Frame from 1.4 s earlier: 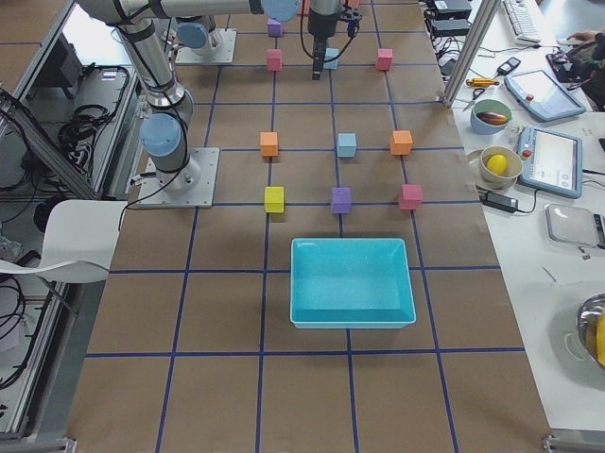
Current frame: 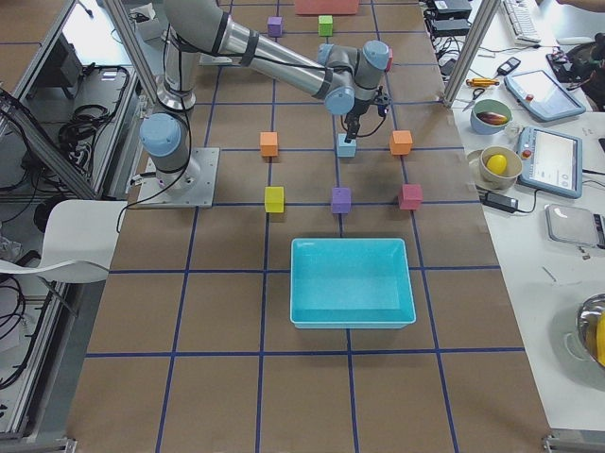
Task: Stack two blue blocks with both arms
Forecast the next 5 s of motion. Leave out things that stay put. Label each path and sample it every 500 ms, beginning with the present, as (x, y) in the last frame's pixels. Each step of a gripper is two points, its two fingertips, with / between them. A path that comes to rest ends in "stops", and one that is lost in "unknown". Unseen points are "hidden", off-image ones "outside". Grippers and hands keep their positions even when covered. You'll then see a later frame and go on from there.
light blue block: (347, 144) (347, 141) (347, 138) (341, 127) (325, 106) (314, 93) (312, 94) stops
right gripper: (348, 144)/(349, 136) (347, 143)/(348, 134) (347, 141)/(348, 132) (341, 131)/(341, 123) (325, 109)/(326, 102) (314, 96)/(315, 89) (312, 98)/(313, 90) (311, 100)/(312, 92) (313, 100)/(314, 92) (318, 98)/(319, 90) (323, 95)/(324, 88)

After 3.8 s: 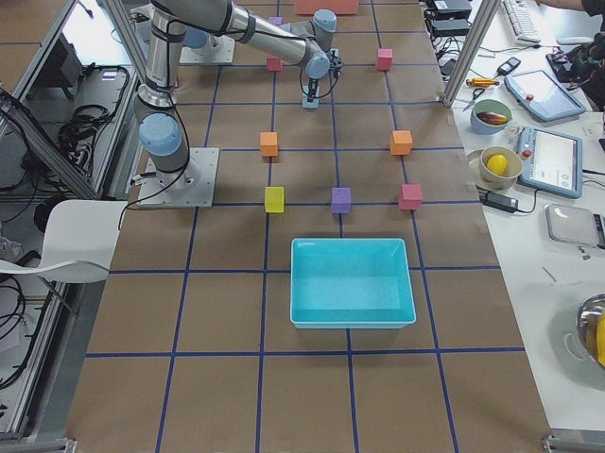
light blue block: (331, 59) hidden hidden hidden (331, 59) (331, 59) (331, 59) (331, 58) (331, 58) (329, 61) (321, 70)
right gripper: (310, 101)/(311, 93) (315, 99)/(316, 91) (321, 96)/(322, 89) (325, 94)/(326, 86) (322, 90)/(322, 83) (320, 90)/(321, 83) stops
left gripper: outside outside outside outside (331, 38)/(331, 31) (331, 46)/(331, 39) (331, 54)/(331, 47) (331, 61)/(332, 55) (331, 61)/(332, 54) (329, 63)/(330, 57) (321, 72)/(322, 65)

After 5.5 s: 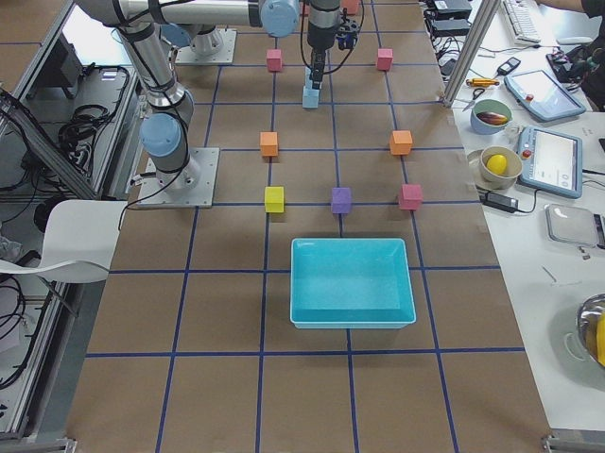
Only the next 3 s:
left gripper: (313, 80)/(314, 74) (312, 83)/(313, 76) (312, 86)/(313, 79) (313, 74)/(314, 67) (315, 58)/(316, 51) (318, 44)/(319, 38) (320, 34)/(320, 27)

